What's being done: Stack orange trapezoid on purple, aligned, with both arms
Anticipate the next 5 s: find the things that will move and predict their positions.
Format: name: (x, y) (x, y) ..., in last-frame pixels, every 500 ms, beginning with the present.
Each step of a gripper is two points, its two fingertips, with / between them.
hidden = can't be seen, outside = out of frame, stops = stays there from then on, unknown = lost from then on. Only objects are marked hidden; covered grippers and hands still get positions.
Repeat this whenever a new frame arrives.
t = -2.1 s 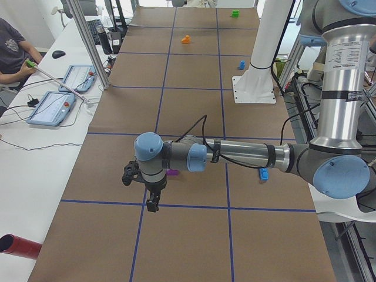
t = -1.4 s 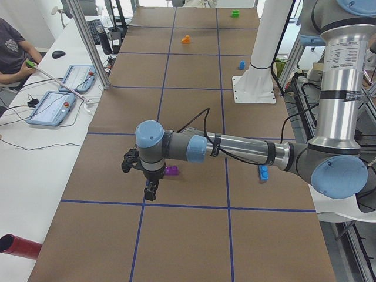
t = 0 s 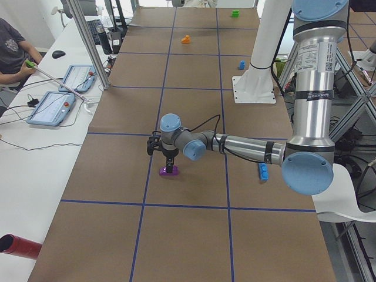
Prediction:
purple trapezoid block: (169, 171) (169, 171) (169, 169) (170, 143) (170, 117) (171, 94) (170, 82) (172, 84) (172, 85) stops
robot's left gripper: (170, 172)/(172, 157) (172, 178)/(174, 164) (172, 174)/(173, 166) (173, 157)/(174, 151) (171, 121)/(173, 116) (172, 95)/(174, 91) (171, 84)/(174, 82) (172, 87)/(176, 85) (173, 89)/(177, 86) (166, 83)/(174, 77) (160, 76)/(168, 69)
robot's right gripper: (184, 7)/(184, 3) (183, 7)/(184, 3) (183, 7)/(184, 3) (183, 7)/(183, 3) (183, 7)/(183, 3) (183, 7)/(183, 3) (183, 7)/(183, 4) (183, 7)/(183, 4) (183, 7)/(183, 4) (182, 8)/(182, 5) (180, 22)/(181, 18)

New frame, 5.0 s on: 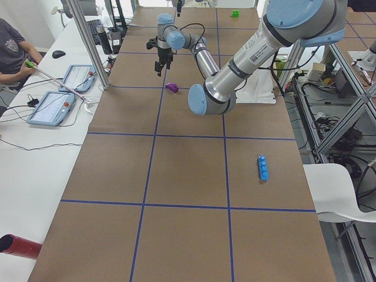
orange trapezoid block: hidden hidden hidden hidden hidden hidden hidden (163, 48) (166, 55) (170, 68) (172, 75)
robot's left gripper: (160, 76)/(168, 70) (161, 79)/(169, 72) (161, 81)/(169, 74) (161, 82)/(170, 75) (162, 82)/(170, 75) (162, 82)/(170, 75) (160, 85)/(168, 78) (151, 101)/(161, 93) (140, 133)/(152, 123) (136, 153)/(149, 141) (135, 156)/(148, 144)
robot's right gripper: (180, 21)/(181, 17) (184, 34)/(185, 29) (187, 42)/(188, 37) (186, 45)/(187, 39) (187, 45)/(187, 41) (186, 45)/(187, 43) (178, 37)/(179, 35) (166, 45)/(167, 43) (162, 62)/(165, 60) (168, 75)/(172, 73) (171, 81)/(175, 79)

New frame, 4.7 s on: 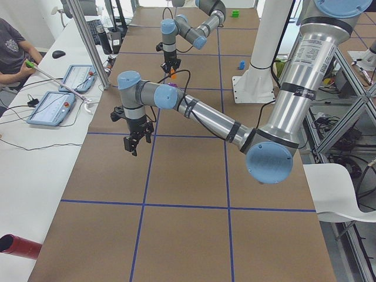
orange trapezoid block: (172, 73) (172, 77) (173, 80) (173, 81) stops
robot's left gripper: (135, 155)/(149, 143) (135, 156)/(148, 144) (135, 157)/(149, 145) (135, 157)/(149, 145) (135, 157)/(149, 145) (135, 157)/(149, 145) (136, 157)/(149, 145) (135, 156)/(148, 145) (135, 155)/(148, 144) (133, 156)/(146, 144) (133, 169)/(147, 155)
robot's right gripper: (170, 78)/(174, 76) (171, 82)/(175, 80) (171, 84)/(175, 82) (171, 85)/(175, 83) (171, 86)/(175, 84) (171, 88)/(175, 86) (172, 88)/(176, 86) (171, 88)/(177, 86) (165, 82)/(176, 78) (167, 60)/(175, 54) (172, 33)/(175, 26)

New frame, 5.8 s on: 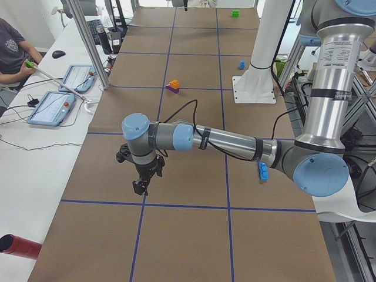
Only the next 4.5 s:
robot's left gripper: (146, 194)/(159, 177) (148, 206)/(160, 188) (150, 208)/(162, 190) (154, 209)/(165, 190) (161, 204)/(168, 184) (162, 204)/(167, 184) (160, 205)/(166, 184) (161, 200)/(166, 179) stops
robot's right gripper: (187, 14)/(187, 9) (190, 10)/(190, 5) (191, 6)/(191, 2) stops

